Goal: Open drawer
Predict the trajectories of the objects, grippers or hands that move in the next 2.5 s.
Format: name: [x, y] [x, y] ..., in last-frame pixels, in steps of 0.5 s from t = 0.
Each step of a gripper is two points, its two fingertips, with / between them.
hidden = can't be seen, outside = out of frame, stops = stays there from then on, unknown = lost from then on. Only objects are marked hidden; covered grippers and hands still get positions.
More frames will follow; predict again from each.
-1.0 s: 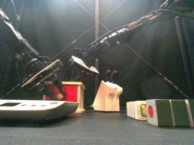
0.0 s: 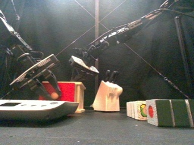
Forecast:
red wooden drawer with round knob: [59, 96] [56, 96] [54, 96] stops
left gripper: [52, 100]/[60, 95] [47, 100]/[57, 95] [45, 100]/[55, 95] [45, 100]/[55, 94] [43, 100]/[55, 92] [42, 88]/[52, 79]

